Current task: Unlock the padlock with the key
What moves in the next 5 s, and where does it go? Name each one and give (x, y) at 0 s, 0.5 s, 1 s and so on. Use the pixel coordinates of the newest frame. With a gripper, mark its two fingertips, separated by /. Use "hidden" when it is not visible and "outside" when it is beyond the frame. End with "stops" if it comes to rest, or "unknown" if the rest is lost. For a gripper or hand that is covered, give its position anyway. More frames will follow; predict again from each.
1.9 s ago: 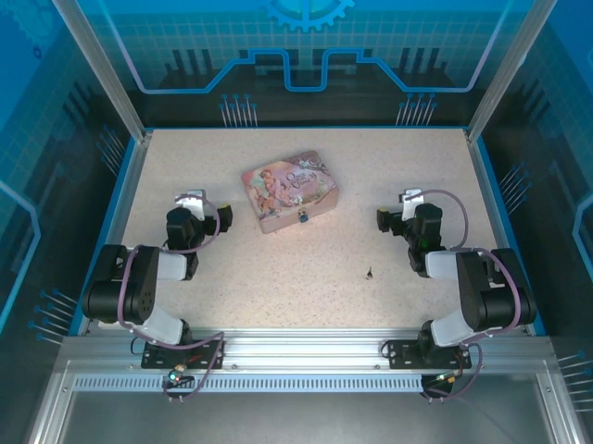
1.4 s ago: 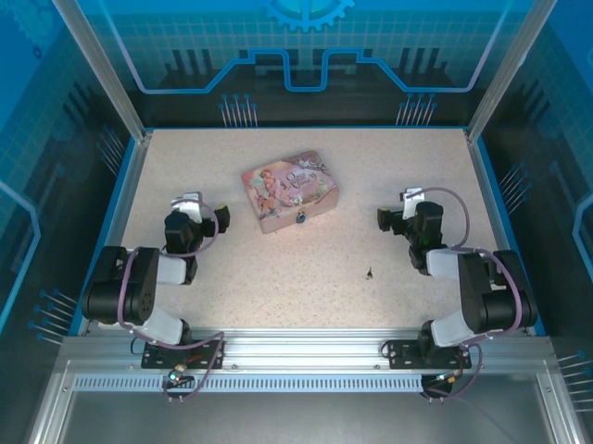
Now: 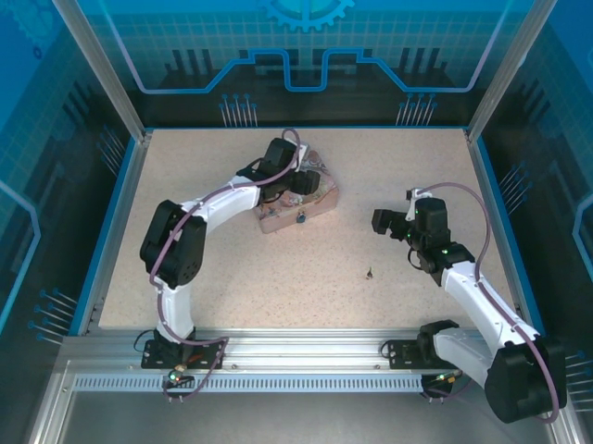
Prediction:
pink illustrated tin box: (290, 191) (290, 191) (291, 211) (292, 220) stops
small blue padlock: (301, 217) (303, 217) (302, 239) (301, 250) stops
small metal key: (369, 274) (369, 274) (369, 274) (369, 274) hidden hidden hidden (354, 241) (346, 227) (338, 221) (339, 219)
robot's left gripper: (293, 174)/(313, 180) (293, 182)/(310, 188) (294, 202)/(309, 206) (294, 210)/(312, 214) (284, 190)/(306, 193) (276, 194)/(299, 198) (275, 195)/(298, 199) (270, 190)/(295, 195) (295, 192)/(313, 194) (328, 203)/(337, 204) (340, 210)/(341, 210)
robot's right gripper: (380, 213)/(411, 217) (381, 212)/(412, 216) (381, 217)/(413, 222) (376, 237)/(402, 241) (365, 264)/(380, 267) (367, 272)/(376, 275) (369, 272)/(370, 272) (361, 254)/(362, 254) (346, 229)/(346, 229) (339, 223)/(339, 223) (337, 219)/(337, 219)

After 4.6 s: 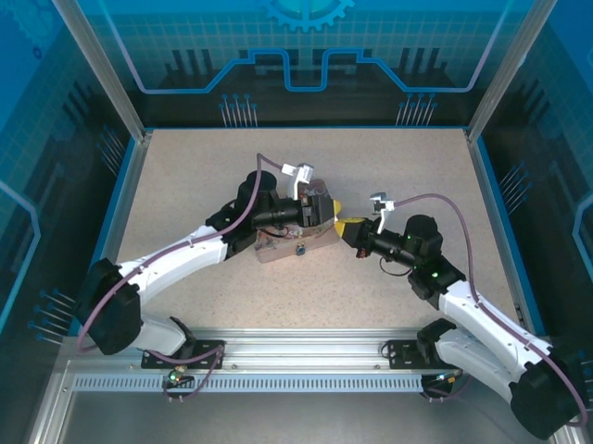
small blue padlock: (301, 250) (301, 250) (301, 250) (301, 250) (301, 250) (301, 250) (301, 250) (301, 250) (301, 250) hidden (287, 242)
small metal key: (336, 220) (339, 219) (341, 217) (338, 217) (336, 216) (335, 221) (333, 226) (332, 231) (319, 214) (311, 204) (311, 204)
robot's left gripper: (333, 206)/(340, 207) (341, 210)/(341, 210) (340, 209)/(340, 209) (340, 209)/(340, 209) (340, 208)/(340, 208) (340, 208)/(340, 208) (323, 200)/(334, 204) (288, 243)/(304, 244) (284, 258)/(303, 257) (273, 247)/(294, 243) (271, 245)/(292, 250)
robot's right gripper: (338, 223)/(338, 223) (336, 219)/(337, 219) (349, 220)/(354, 215) (336, 222)/(338, 218) (335, 219)/(336, 218) (336, 218)/(337, 217) (340, 221)/(340, 221) (334, 236)/(334, 236) (319, 215)/(319, 215) (312, 212)/(312, 212) (312, 213)/(313, 213)

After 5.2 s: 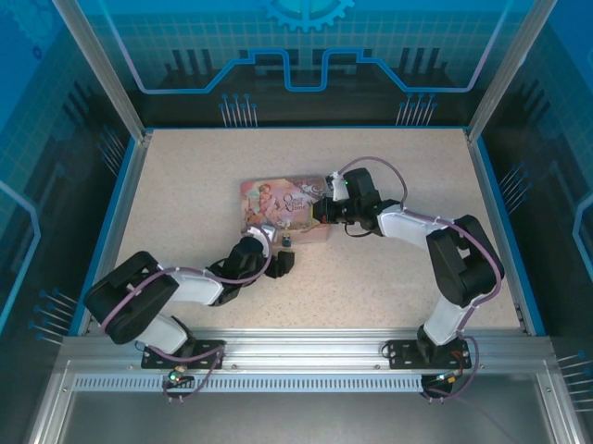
small metal key: (310, 203) (309, 203) (307, 199) (307, 199) (307, 199) (307, 199) (307, 199) (308, 201) (317, 219) (322, 243) (313, 244)
robot's left gripper: (272, 247)/(291, 253) (279, 245)/(299, 252) (277, 241)/(296, 246) (275, 239)/(295, 244) (281, 236)/(296, 240) (282, 236)/(294, 238) (282, 232)/(294, 232) (282, 231)/(289, 232) (283, 231)/(288, 230) (287, 228)/(291, 227) (295, 228)/(298, 226)
robot's right gripper: (312, 212)/(312, 212) (310, 211)/(310, 211) (308, 209)/(308, 209) (308, 208)/(308, 208) (308, 209)/(308, 209) (308, 209)/(308, 209) (308, 208)/(308, 208) (308, 208)/(308, 208) (318, 208)/(318, 208) (324, 252)/(324, 252) (315, 248)/(315, 248)

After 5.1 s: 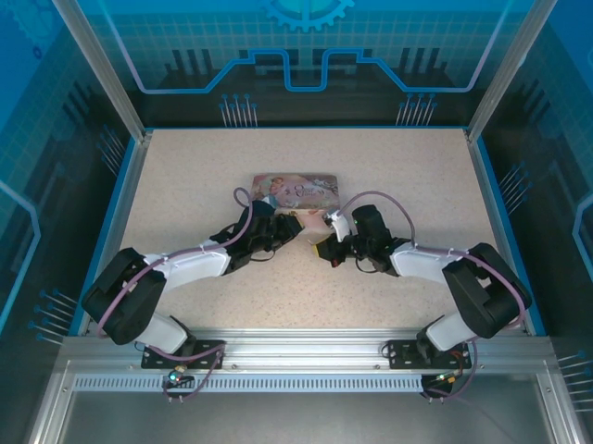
small metal key: (311, 244) (309, 241) (309, 235) (308, 234) (308, 233) (308, 231) stops
robot's right gripper: (314, 247)/(314, 247) (314, 243)/(314, 242) (314, 238)/(314, 238) (313, 237)/(313, 237) (312, 236)/(312, 235) (311, 233)/(311, 233) (311, 232)/(311, 231) (312, 231)/(312, 231) (309, 228)/(309, 228) stops

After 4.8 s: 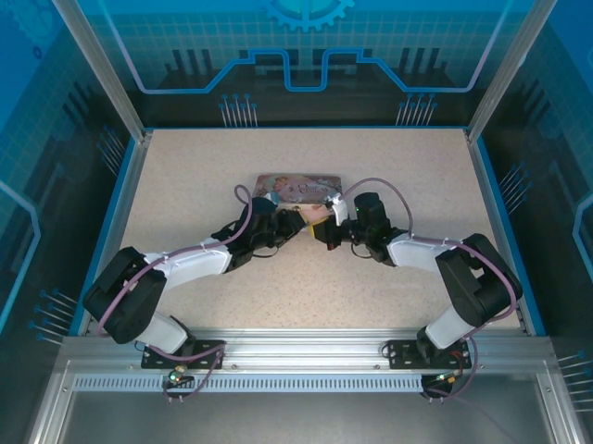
small metal key: (307, 228) (307, 228) (306, 232) (305, 239) (303, 246) (302, 253) (303, 253) (303, 252) (304, 250) (304, 248) (306, 243)
robot's left gripper: (301, 225)/(304, 222) (301, 224)/(305, 220) (299, 233)/(307, 226) (293, 243)/(305, 232) (286, 251)/(294, 242) (289, 248)/(295, 239) (291, 250)/(297, 239) (294, 248)/(297, 243) (295, 247)/(296, 244) (296, 245)/(297, 243) (297, 237)/(297, 236)
robot's right gripper: (309, 227)/(309, 227) (310, 226)/(310, 226) (306, 232)/(306, 232) (309, 238)/(309, 238) (308, 249)/(308, 249) (304, 254)/(304, 254) (304, 253)/(304, 253) (304, 252)/(304, 252) (304, 251)/(304, 252) (305, 249)/(305, 249) (305, 242)/(305, 242)

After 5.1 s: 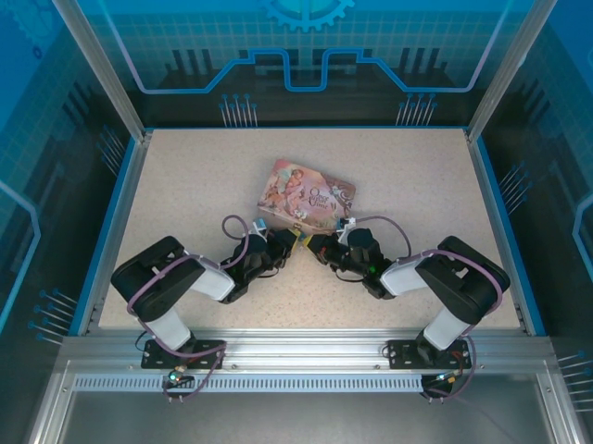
small metal key: (306, 241) (308, 249) (306, 254) (305, 254) (306, 253) (306, 253) (305, 252) hidden hidden hidden hidden
robot's right gripper: (305, 242)/(305, 242) (308, 246)/(308, 247) (314, 246)/(324, 251) (313, 266)/(323, 255) (310, 263)/(314, 252) (304, 257)/(306, 250) (305, 256)/(307, 249) (309, 247)/(312, 239) (310, 252)/(312, 244) (305, 251)/(307, 245) (304, 245)/(304, 245)

